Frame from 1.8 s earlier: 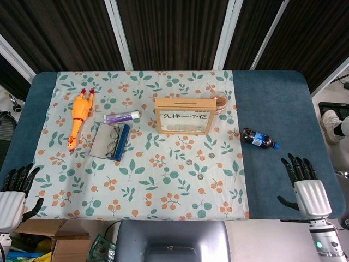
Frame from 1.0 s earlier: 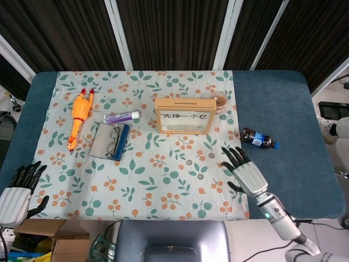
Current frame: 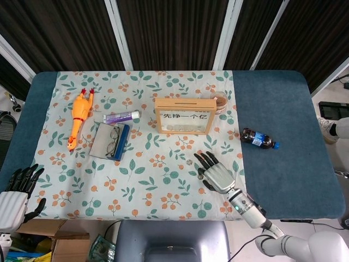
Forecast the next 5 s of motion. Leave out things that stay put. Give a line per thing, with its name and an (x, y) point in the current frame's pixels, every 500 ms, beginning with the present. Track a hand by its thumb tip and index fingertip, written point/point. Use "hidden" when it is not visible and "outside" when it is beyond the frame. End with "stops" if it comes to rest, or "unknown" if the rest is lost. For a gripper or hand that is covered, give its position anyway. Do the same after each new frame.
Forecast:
silver coin: (201, 177) (201, 177) (201, 177) (200, 178) (199, 177) (197, 164) (197, 130) (195, 104) hidden hidden hidden
right robot hand: (203, 181)/(200, 174) (203, 181)/(200, 174) (201, 180)/(199, 176) (200, 180)/(198, 176) (199, 179)/(198, 175) (197, 166)/(197, 162) (196, 132)/(197, 128) (195, 106)/(195, 103) (195, 101)/(195, 98) (195, 104)/(195, 101) (194, 106)/(194, 102)

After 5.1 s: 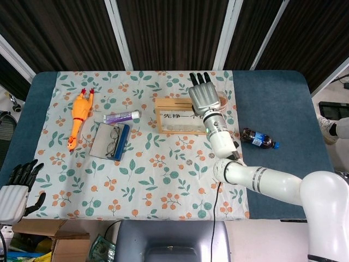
right robot hand: (193, 106)/(193, 102) (194, 105)/(194, 102) (193, 105)/(193, 102) (193, 105)/(193, 102) (193, 105)/(193, 102) (193, 105)/(193, 101) (193, 111)/(190, 104) (201, 149)/(196, 138) (198, 170)/(192, 161) (192, 169)/(188, 161) (192, 167)/(188, 160)

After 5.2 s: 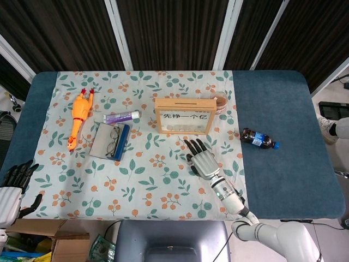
silver coin: (189, 162) (189, 162) (189, 162) (189, 163) (189, 163) (186, 161) (184, 140) (183, 106) (188, 91) (190, 98) (191, 102)
right robot hand: (192, 166)/(189, 160) (192, 166)/(189, 160) (192, 165)/(189, 160) (190, 165)/(189, 161) (189, 164)/(188, 161) (186, 163)/(185, 160) (184, 142)/(183, 138) (182, 108)/(183, 104) (188, 93)/(189, 90) (189, 100)/(190, 96) (191, 104)/(191, 100)

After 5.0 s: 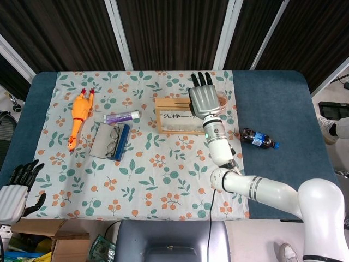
silver coin: (191, 102) (188, 115) (182, 128) stops
right robot hand: (191, 104)/(191, 100) (191, 104)/(190, 99) (185, 113)/(182, 104) (196, 150)/(192, 139) (212, 165)/(209, 155) (221, 157)/(219, 149) (217, 159)/(214, 151) (214, 160)/(211, 153) (213, 159)/(211, 154) stops

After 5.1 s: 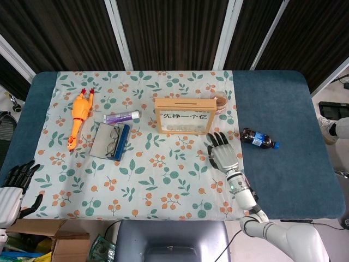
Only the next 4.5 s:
silver coin: (210, 157) (210, 156) (209, 153) (202, 134) (192, 103) (186, 94) (187, 99) (188, 101) (189, 117) (189, 127)
right robot hand: (210, 159)/(209, 154) (209, 158)/(210, 154) (208, 154)/(209, 151) (202, 136)/(202, 133) (192, 105)/(192, 101) (185, 96)/(186, 92) (186, 101)/(187, 98) (187, 103)/(188, 100) (187, 103)/(187, 98) (214, 128)/(211, 107)

